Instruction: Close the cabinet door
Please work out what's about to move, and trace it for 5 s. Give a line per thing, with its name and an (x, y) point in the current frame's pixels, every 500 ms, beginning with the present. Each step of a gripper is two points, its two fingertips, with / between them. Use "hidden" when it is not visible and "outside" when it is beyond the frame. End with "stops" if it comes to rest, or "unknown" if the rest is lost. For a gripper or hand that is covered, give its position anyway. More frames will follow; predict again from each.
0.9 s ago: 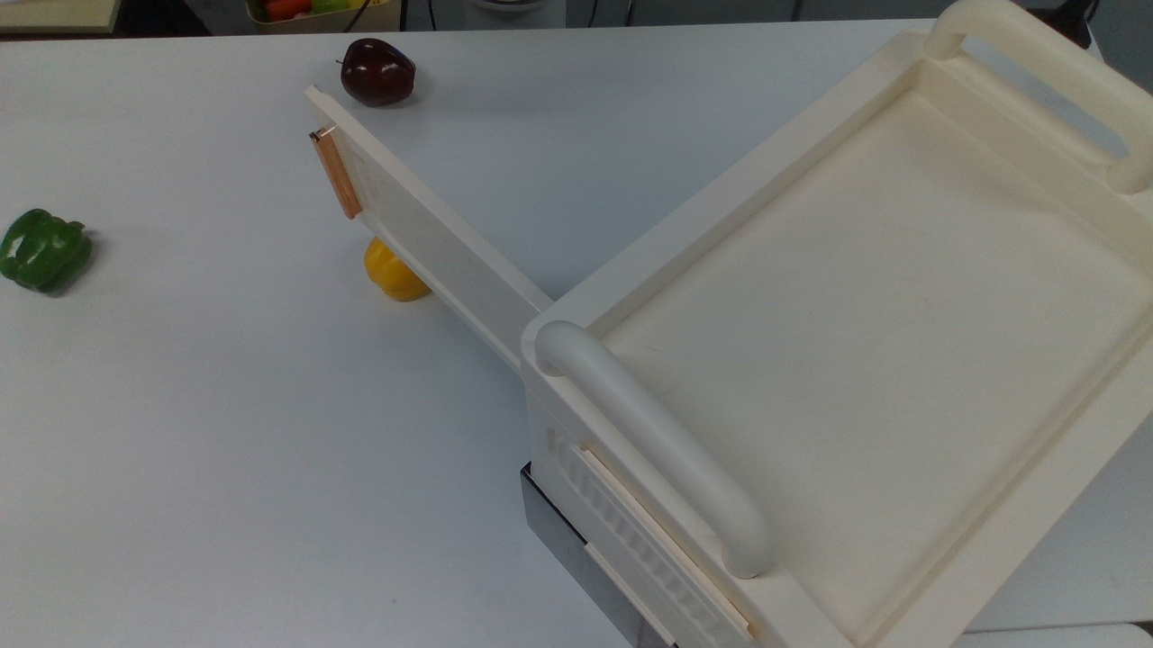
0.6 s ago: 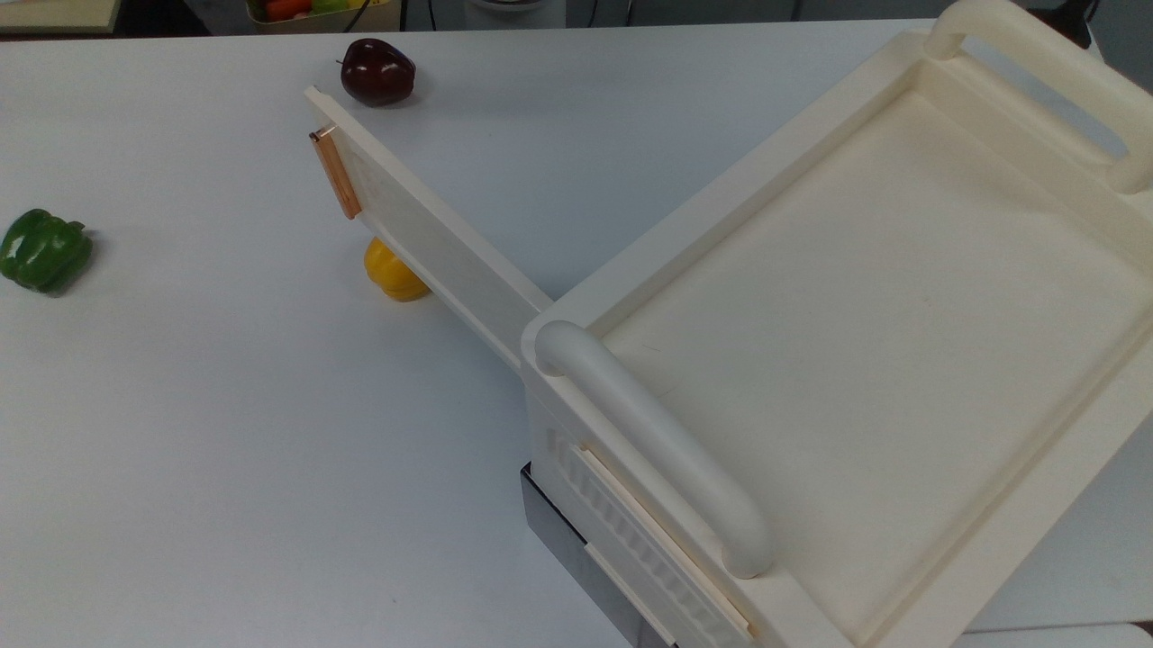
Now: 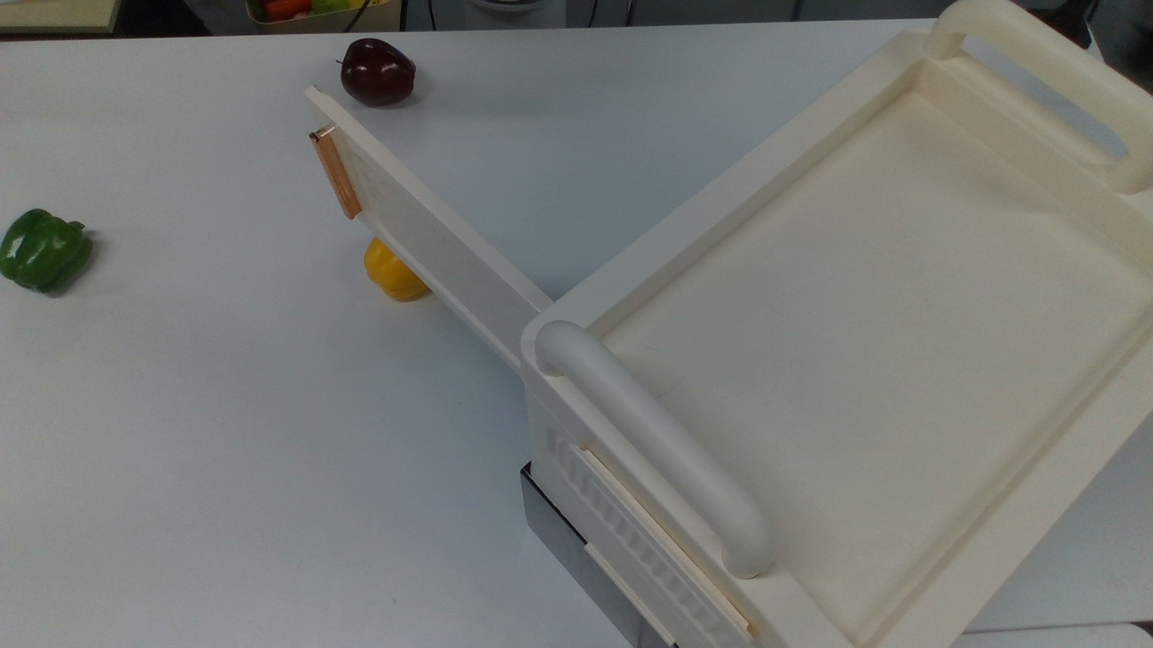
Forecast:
white cabinet door with copper handle: (434, 243) (434, 243) (434, 243) (434, 243) (434, 243) (434, 243) (434, 243) (526, 208) (615, 198) (648, 205) (687, 224)
gripper: outside outside outside outside (247, 64)/(248, 64) (195, 143)/(196, 143) (233, 174)/(234, 174) (346, 213)/(347, 213) (458, 205)/(459, 205) (582, 198)/(583, 197) (698, 185)/(699, 185)

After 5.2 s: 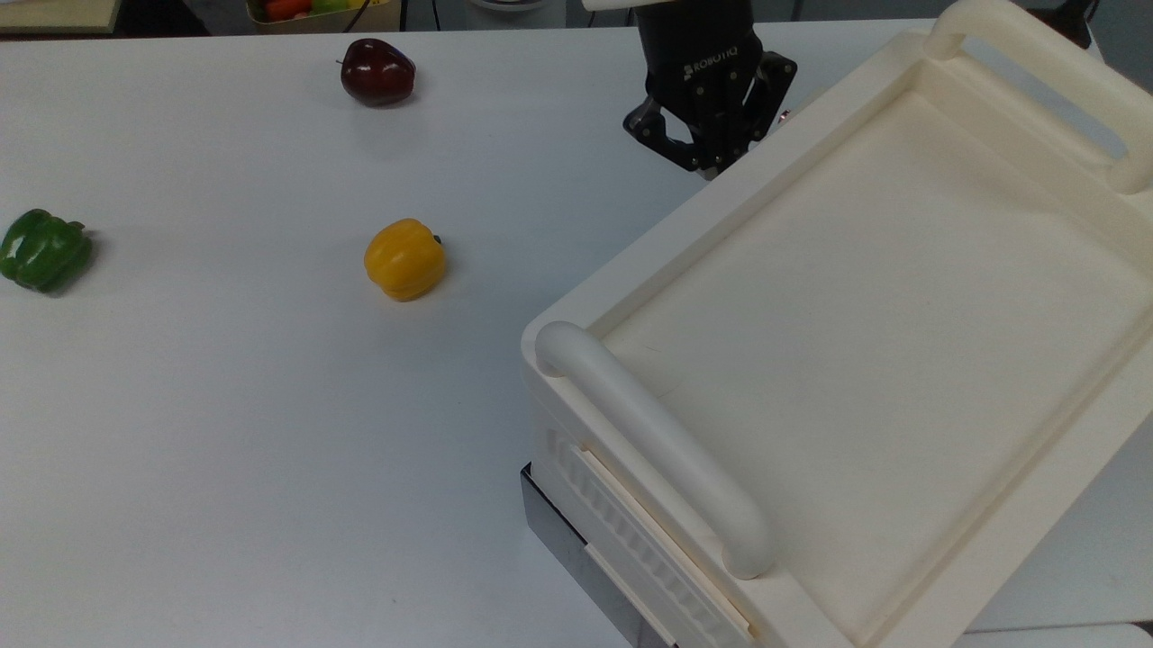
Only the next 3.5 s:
gripper: (730, 197)/(731, 196) (761, 226)/(762, 225) (756, 223)/(756, 222) (590, 136)/(591, 135) (392, 61)/(394, 61) (331, 50)/(372, 51) (284, 39)/(384, 39) unknown

